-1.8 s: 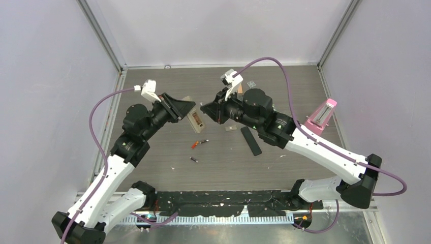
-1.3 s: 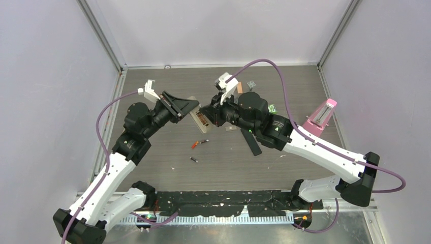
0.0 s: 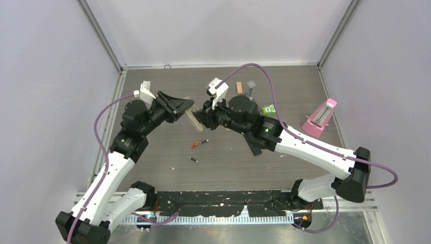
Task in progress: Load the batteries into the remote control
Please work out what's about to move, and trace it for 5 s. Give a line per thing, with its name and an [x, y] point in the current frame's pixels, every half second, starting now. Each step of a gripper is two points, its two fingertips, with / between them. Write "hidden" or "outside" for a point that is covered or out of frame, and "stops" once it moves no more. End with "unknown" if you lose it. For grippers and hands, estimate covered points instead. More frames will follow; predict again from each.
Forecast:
robot's right gripper: [195, 113]/[197, 111] [195, 115]/[198, 112] [196, 120]/[204, 113] [195, 117]/[208, 108] [193, 112]/[203, 109] [194, 111]/[203, 110] [196, 109]/[203, 110] [196, 109]/[201, 110] [195, 110]/[198, 111] stops

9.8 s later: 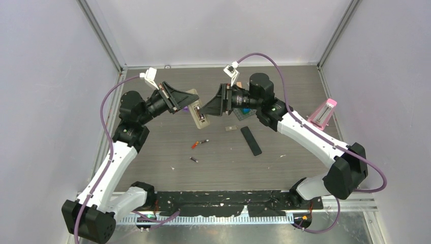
beige remote control: [198, 109] [197, 109] [196, 109] [189, 107] [168, 114] [154, 117] [152, 115] [152, 115] [152, 115] [153, 114] [164, 105]
black battery: [200, 113] [199, 113] [198, 113] [192, 111] [171, 116] [158, 119] [156, 117] [156, 117] [156, 117] [157, 116] [168, 108]
robot's left gripper: [196, 96]/[197, 95] [196, 96]/[197, 95] [196, 96]/[197, 96] [187, 95]/[188, 94] [161, 103]/[163, 101] [148, 107]/[151, 105] [146, 104]/[149, 101] [146, 104]/[149, 101] [146, 104]/[149, 101] [147, 103]/[150, 100] [160, 95]/[163, 93]
robot's right gripper: [200, 111]/[205, 109] [200, 118]/[204, 114] [200, 117]/[203, 115] [201, 113]/[209, 108] [195, 143]/[203, 134] [194, 136]/[204, 130] [191, 140]/[198, 141] [192, 143]/[198, 145] [192, 144]/[199, 145] [193, 143]/[195, 143] [201, 110]/[203, 110]

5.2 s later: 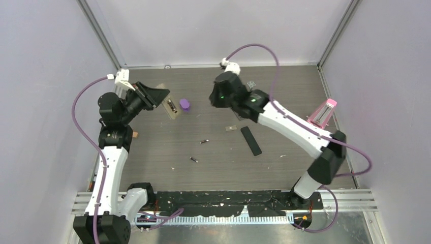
beige remote control: [168, 102] [196, 101] [216, 112] [216, 112] [216, 112] [216, 112] [216, 113] [215, 111] stops
black battery: [171, 105] [198, 106] [218, 116] [218, 116] [218, 115] [218, 115] hidden hidden [216, 111] stops
red and orange battery: hidden [215, 103] [222, 119] [221, 119] [220, 118] [220, 118] hidden hidden [214, 113] stops
robot's left gripper: [166, 90]/[168, 90] [196, 88]/[196, 88] [217, 100]/[217, 99] [215, 101]/[215, 99] [215, 101]/[215, 99] [215, 101]/[215, 99] [215, 101]/[215, 100] [214, 102]/[214, 100] [212, 98]/[211, 96] stops
robot's right gripper: [211, 98]/[213, 99] [212, 103]/[214, 102] [220, 116]/[222, 115] [221, 121]/[223, 119] [219, 115]/[221, 114] [217, 117]/[219, 115] [215, 118]/[220, 116] [216, 115]/[226, 111] [221, 119]/[232, 113] [219, 116]/[229, 113] [219, 116]/[229, 113]

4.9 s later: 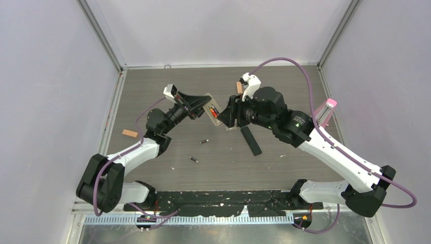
robot's right gripper: [219, 116]/[229, 113] [218, 116]/[228, 113] [218, 116]/[228, 113] [217, 116]/[227, 113] [217, 116]/[225, 114] [216, 116]/[224, 114] [214, 115]/[222, 113] [215, 115]/[224, 113] [214, 113]/[227, 110] [204, 121]/[213, 116] [204, 122]/[206, 120]

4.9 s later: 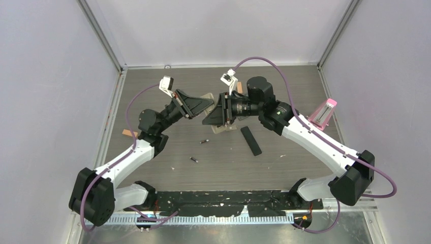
beige remote control: [213, 113] [212, 115] [210, 119] [207, 122] [205, 124] hidden hidden [218, 150] [213, 150] stops
robot's left gripper: [213, 100]/[212, 99] [210, 101]/[209, 101] [210, 106]/[210, 106] [200, 109]/[201, 108] [197, 112]/[199, 110] [194, 114]/[199, 108] [173, 119]/[181, 109] [170, 121]/[179, 111] stops
robot's right gripper: [204, 122]/[207, 120] [203, 125]/[205, 124] [204, 128]/[207, 127] [199, 129]/[211, 117] [197, 132]/[211, 118] [200, 130]/[209, 122] [219, 153]/[225, 143] [218, 156]/[221, 145] [213, 157]/[215, 147] stops

